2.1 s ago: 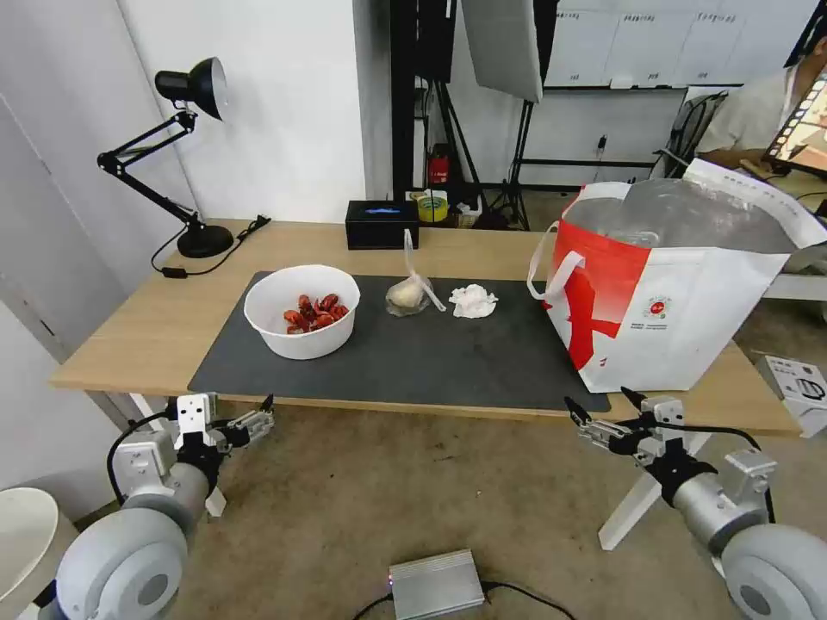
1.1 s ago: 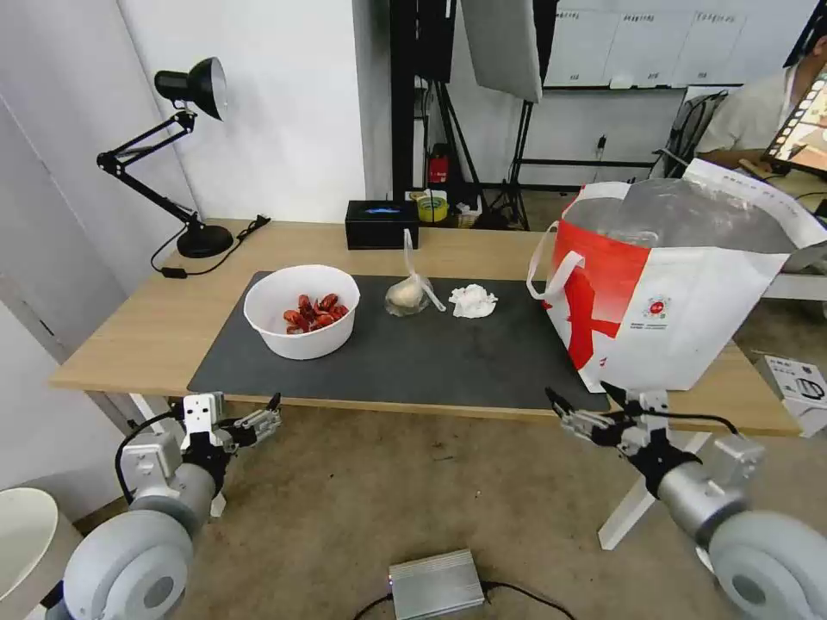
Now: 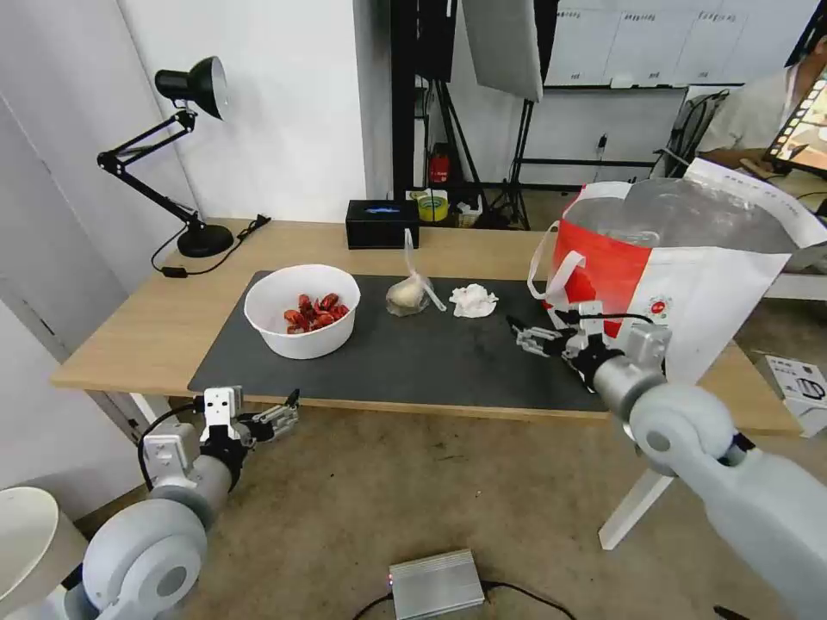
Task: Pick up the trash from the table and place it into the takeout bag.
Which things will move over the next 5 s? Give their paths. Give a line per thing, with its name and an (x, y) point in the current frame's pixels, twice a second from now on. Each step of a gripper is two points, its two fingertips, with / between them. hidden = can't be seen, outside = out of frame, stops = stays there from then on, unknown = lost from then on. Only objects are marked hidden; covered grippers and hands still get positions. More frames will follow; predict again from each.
robot's left gripper: (239, 395)/(298, 392) (239, 396)/(298, 392) (243, 401)/(301, 397) (245, 405)/(304, 401) (244, 406)/(303, 401) (244, 405)/(302, 400) (246, 407)/(304, 402) stops
robot's right gripper: (556, 313)/(508, 318) (534, 306)/(488, 311) (529, 294)/(482, 298) (509, 297)/(463, 300) (503, 296)/(456, 297) (505, 289)/(458, 291) (505, 288)/(459, 289) (505, 290)/(460, 291) (503, 299)/(463, 299) (491, 306)/(476, 305) (475, 296)/(475, 296)

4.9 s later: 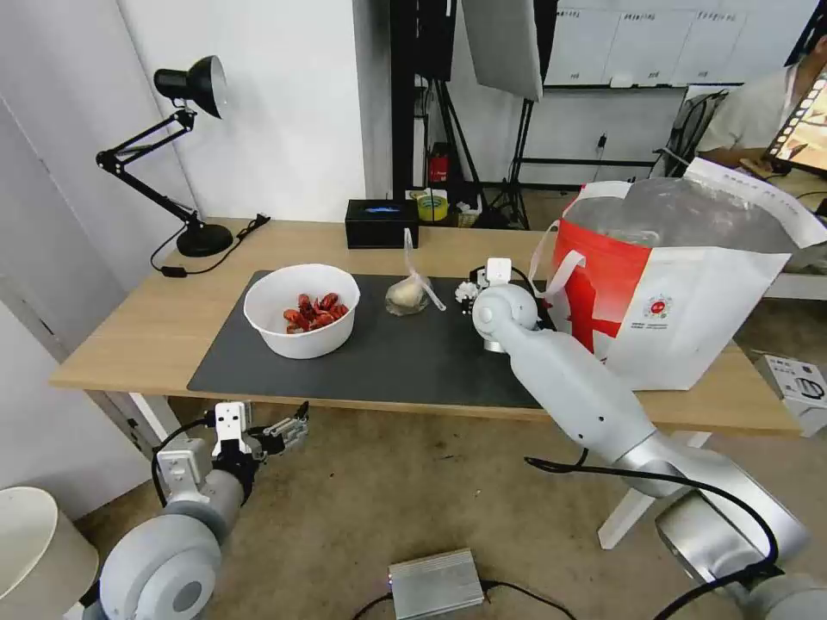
crumpled white tissue: (473, 294) (469, 267) (485, 227) (544, 185) (629, 151) (669, 181) hidden hidden hidden hidden hidden
robot's right gripper: (476, 300)/(476, 300) (476, 271)/(476, 271) (496, 230)/(496, 230) (562, 189)/(561, 189) (645, 165)/(644, 165) (691, 198)/(691, 198) (704, 212)/(675, 208) (687, 196)/(628, 184) (573, 170)/(521, 166) (536, 247)/(483, 262) (547, 325)/(494, 346)

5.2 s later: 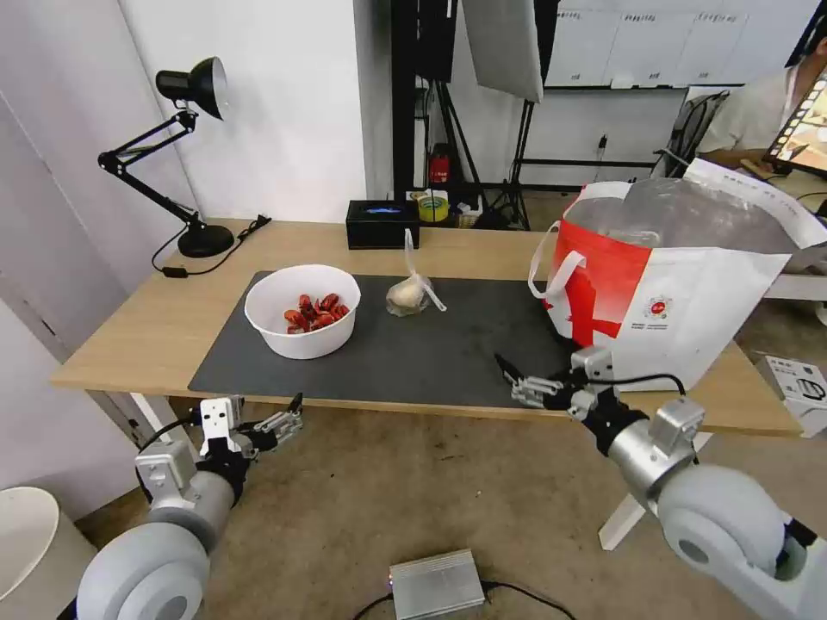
robot's right gripper: (554, 344)/(501, 367) (572, 375)/(517, 393) (583, 387)/(527, 404) (584, 400)/(528, 416) (574, 397)/(519, 412) (560, 321)/(511, 337) (500, 268)/(456, 280) (452, 244)/(409, 253) (432, 241)/(390, 249) (423, 254)/(382, 265) (422, 270)/(382, 281)

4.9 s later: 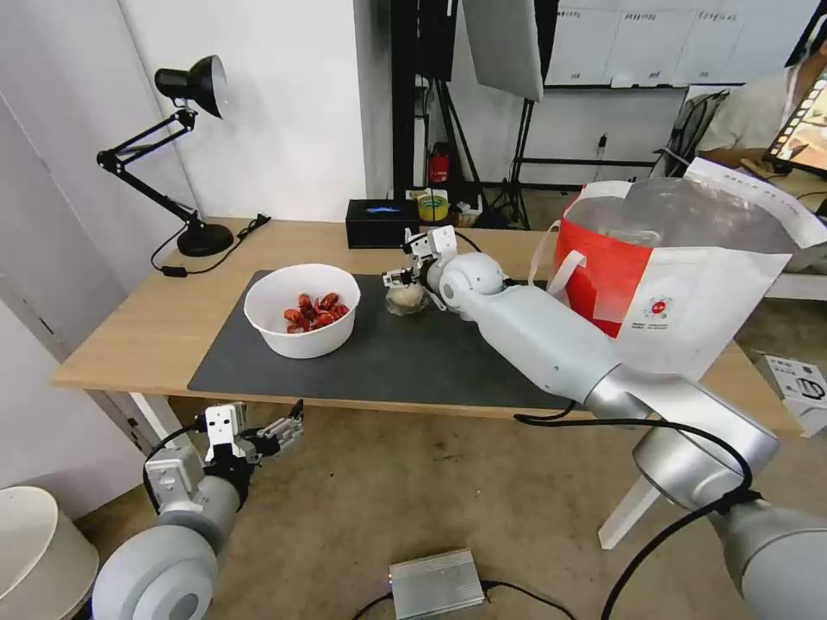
small clear bag of food: (408, 291) (409, 293) (410, 295) (418, 283) (437, 252) (457, 220) (499, 192) (583, 182) (650, 183) (662, 206) (660, 211)
robot's left gripper: (243, 410)/(302, 402) (244, 411)/(303, 402) (245, 411)/(304, 402) (245, 410)/(304, 402) (247, 409)/(306, 401) (249, 410)/(308, 403) (250, 411)/(310, 403) (258, 412)/(317, 405) (263, 411)/(322, 406) stops
robot's right gripper: (424, 267)/(384, 278) (422, 281)/(382, 293) (425, 288)/(385, 299) (422, 292)/(396, 300) (417, 279)/(412, 281) (445, 218)/(442, 219) (508, 187)/(505, 188) (587, 178)/(584, 179) (650, 184)/(646, 184) (659, 215)/(653, 215) (680, 216)/(639, 212)

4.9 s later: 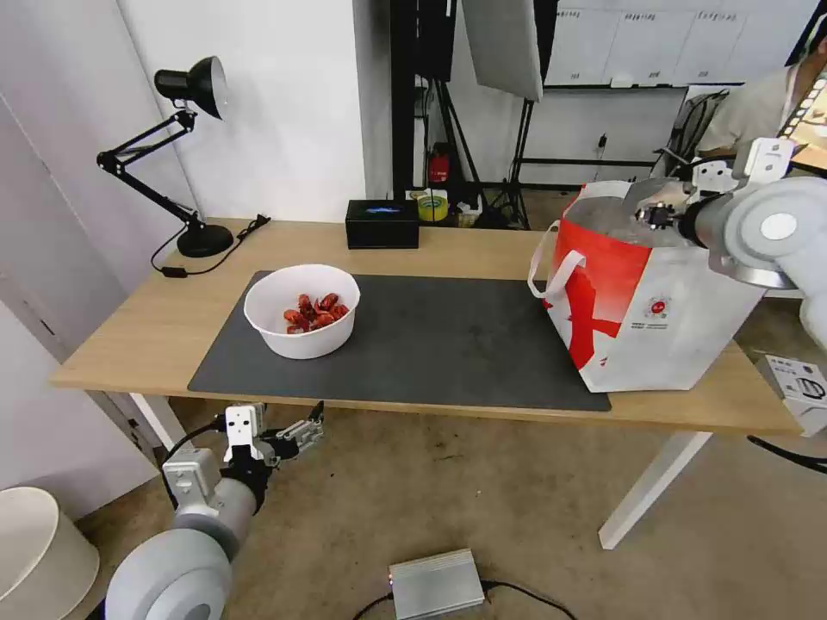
robot's left gripper: (264, 409)/(323, 403) (264, 407)/(323, 402) (258, 406)/(318, 400) (245, 401)/(306, 392) (235, 398)/(297, 388) (231, 400)/(292, 389) (227, 402)/(289, 390) (225, 404)/(288, 391) (218, 388)/(280, 375) (192, 335)/(253, 323) (200, 311)/(254, 297)
robot's right gripper: (675, 216)/(640, 212) (702, 216)/(636, 211) (676, 131)/(609, 130) (610, 208)/(548, 222) (596, 320)/(537, 334) (595, 381)/(535, 392) (621, 420)/(556, 427) (622, 430)/(557, 439) stops

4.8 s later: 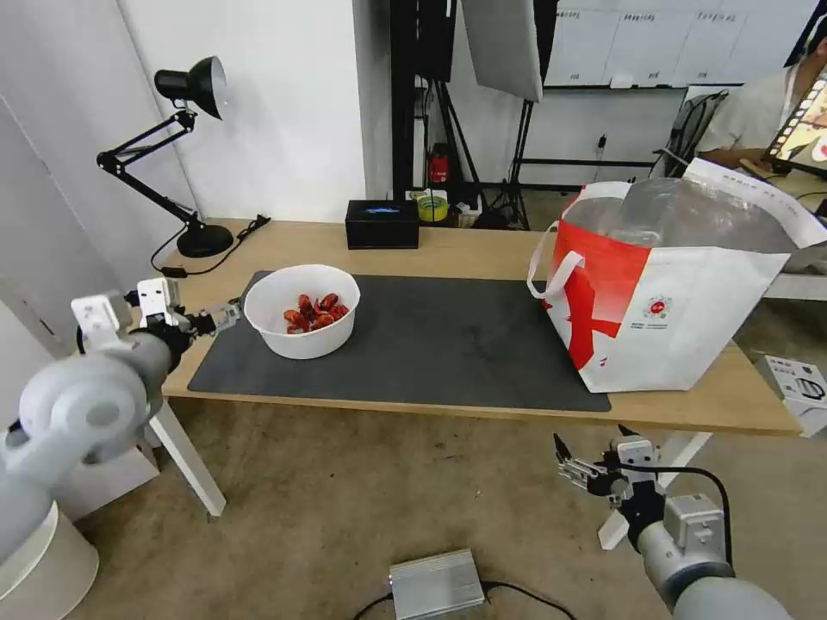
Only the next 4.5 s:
white bowl of crayfish shells: (302, 311) (302, 311) (302, 311) (302, 311) (302, 311) (309, 313) (310, 313) (317, 302) (338, 281) (376, 256)
robot's left gripper: (183, 309)/(241, 297) (219, 312)/(269, 297) (227, 320)/(277, 306) (235, 325)/(276, 313) (250, 319)/(264, 315) (258, 322)/(262, 321) (256, 304)/(256, 304) (266, 282)/(266, 282) (283, 259)/(283, 259) (320, 233)/(320, 233)

